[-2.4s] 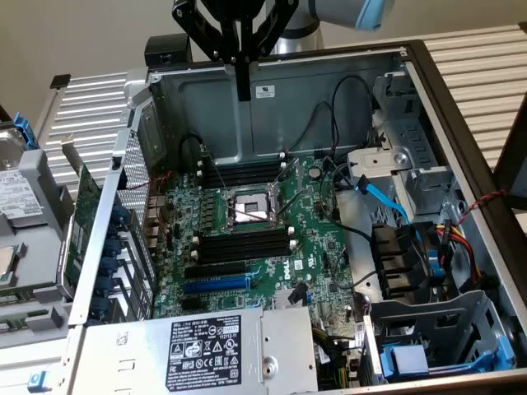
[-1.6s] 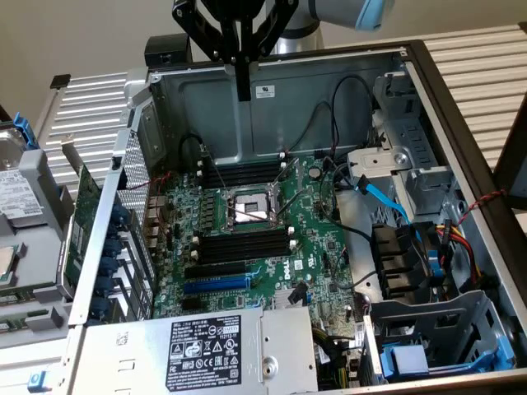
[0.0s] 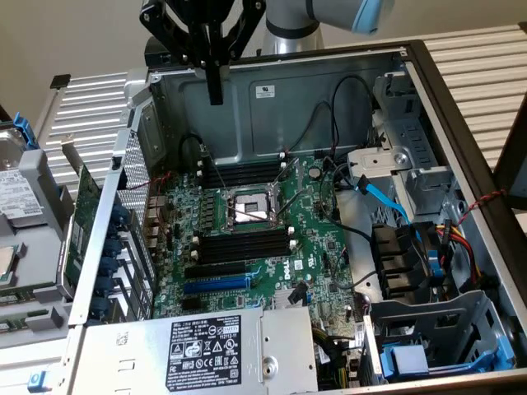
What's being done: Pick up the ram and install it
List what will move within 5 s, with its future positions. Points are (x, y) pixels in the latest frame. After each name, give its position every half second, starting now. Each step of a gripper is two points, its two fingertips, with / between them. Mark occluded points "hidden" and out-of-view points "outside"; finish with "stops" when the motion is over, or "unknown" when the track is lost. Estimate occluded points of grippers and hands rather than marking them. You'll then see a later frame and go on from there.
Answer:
black two-finger gripper: (213, 105)/(220, 104) (200, 107)/(207, 106) (185, 109)/(192, 108) (168, 111)/(175, 110) (151, 114)/(157, 113) (135, 117)/(142, 116) (120, 119)/(127, 118) (105, 122)/(112, 121) (89, 125)/(96, 124) (74, 128)/(80, 128) (58, 132)/(65, 132)

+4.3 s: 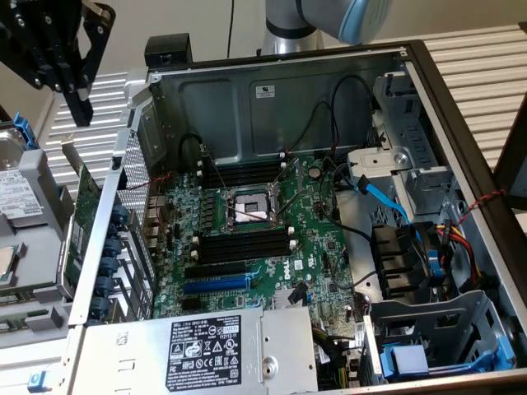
black two-finger gripper: (80, 127)/(86, 126) (64, 131)/(71, 130) (49, 135)/(56, 134) (34, 138)/(41, 137) (20, 141)/(27, 140) (7, 144)/(12, 143) (0, 146)/(3, 144) outside outside outside outside

